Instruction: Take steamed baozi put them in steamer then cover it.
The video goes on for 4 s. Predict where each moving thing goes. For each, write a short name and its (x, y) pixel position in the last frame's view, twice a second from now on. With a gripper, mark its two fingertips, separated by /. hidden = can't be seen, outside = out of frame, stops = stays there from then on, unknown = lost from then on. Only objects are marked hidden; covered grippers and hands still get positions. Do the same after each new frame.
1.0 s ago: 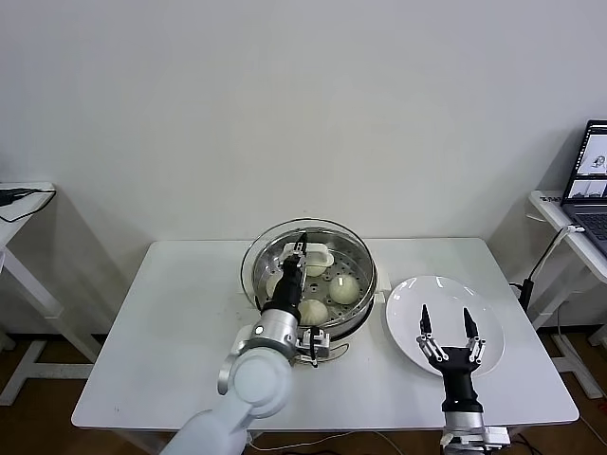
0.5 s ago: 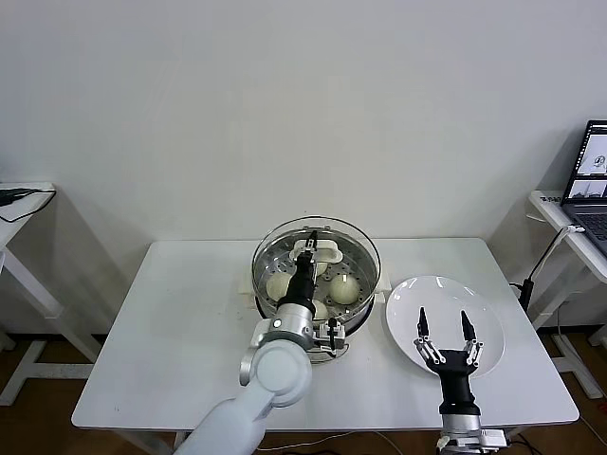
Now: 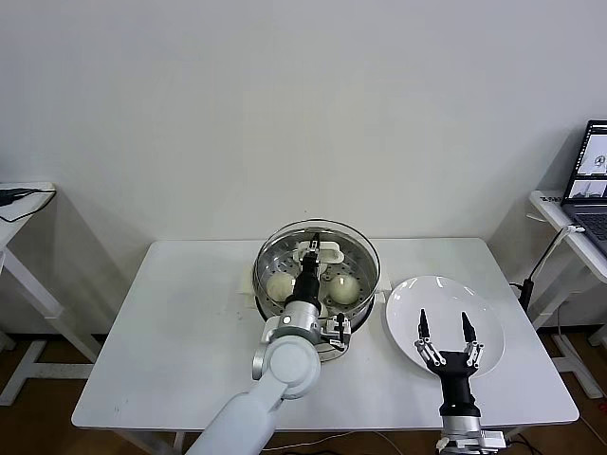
robot's left gripper: (318, 234)/(318, 238) (316, 238)/(315, 242) (312, 242)/(312, 246) (314, 245)/(313, 248) (315, 244)/(315, 258) (295, 249)/(300, 276) (197, 247)/(236, 271) (152, 276)/(200, 289) (140, 287)/(189, 296)
robot's right gripper: (468, 316)/(427, 313) (466, 317)/(426, 314) (465, 317)/(424, 314) (463, 317)/(422, 315) (461, 317)/(421, 315) (464, 315)/(424, 313) (463, 308)/(421, 307) (462, 302)/(419, 302) (463, 300)/(419, 300)

